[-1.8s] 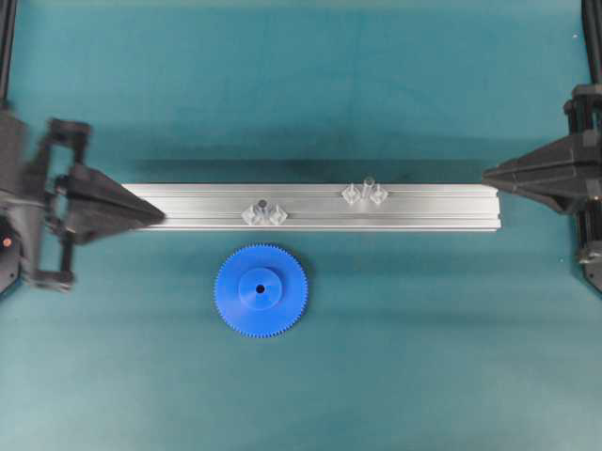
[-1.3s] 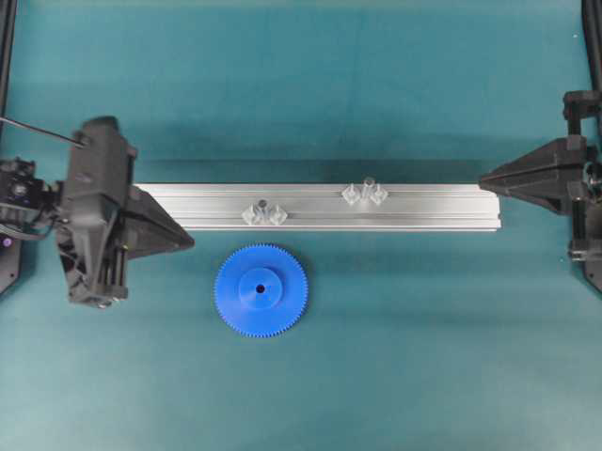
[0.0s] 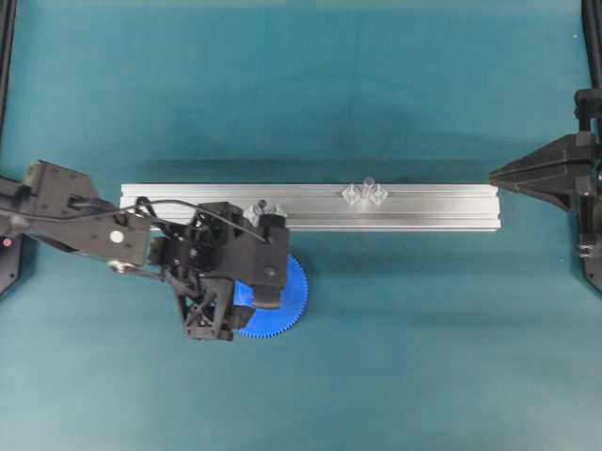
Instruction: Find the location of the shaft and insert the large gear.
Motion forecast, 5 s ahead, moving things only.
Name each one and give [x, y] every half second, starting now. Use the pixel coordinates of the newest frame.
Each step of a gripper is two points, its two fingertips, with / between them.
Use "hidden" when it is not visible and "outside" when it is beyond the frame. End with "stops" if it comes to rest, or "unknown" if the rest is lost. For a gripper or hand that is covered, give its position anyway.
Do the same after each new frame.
large blue gear: [261, 290] [261, 290] [261, 290] [261, 290] [266, 290] [293, 280] [331, 234] [368, 201] [376, 197] [376, 194] [374, 189]
left gripper: [259, 261]/[254, 311] [260, 264]/[256, 311] [262, 267]/[259, 312] [263, 272]/[262, 310] [268, 271]/[266, 309] [292, 261]/[290, 301] [328, 216]/[323, 256] [365, 183]/[359, 224] [378, 178]/[371, 219] [381, 175]/[374, 215] [379, 170]/[373, 209]
right gripper: [488, 176]/[488, 181] [491, 176]/[491, 182] [494, 177]/[494, 183] [497, 178]/[497, 183] [497, 178]/[497, 184] [498, 181]/[498, 186] [500, 181]/[500, 187] [507, 181]/[507, 186] [510, 178]/[510, 183] stops

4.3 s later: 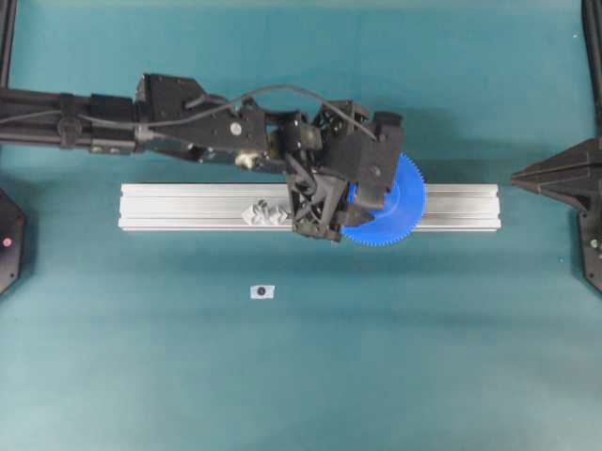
large blue gear: [376, 196] [375, 191] [374, 186] [373, 181] [373, 181] [373, 181] [373, 181] [372, 181] [369, 186] [366, 190] [366, 190]
left gripper: [382, 178]/[374, 218] [380, 172]/[374, 212] [377, 166]/[373, 205] [375, 161]/[373, 199] [375, 160]/[372, 200] [376, 158]/[372, 200] [378, 157]/[373, 200] [381, 155]/[374, 200] [382, 142]/[376, 189] [384, 129]/[378, 179] [380, 118]/[379, 169]
right gripper: [511, 176]/[511, 181] [511, 175]/[511, 180] [511, 174]/[511, 179] [511, 173]/[511, 178] [511, 170]/[511, 176] [511, 168]/[511, 173] [511, 166]/[511, 172] stops

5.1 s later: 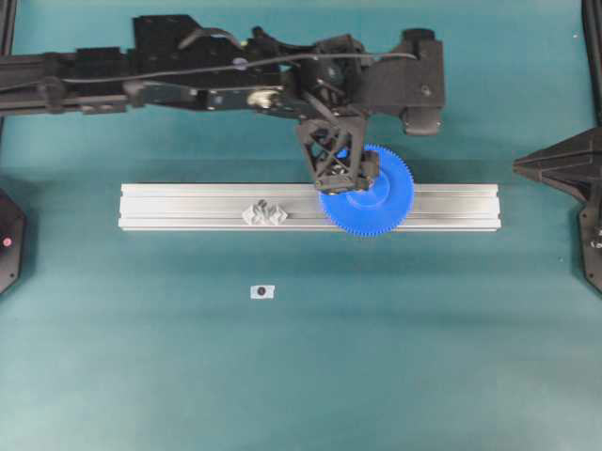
left gripper: [379, 116]/[379, 167] [349, 112]/[349, 166] [313, 122]/[313, 178] [273, 131]/[276, 188] [240, 133]/[245, 191] [229, 137]/[234, 195] [222, 141]/[225, 200] [209, 148]/[213, 206] [200, 156]/[204, 213] [200, 158]/[203, 215] [200, 160]/[203, 218]

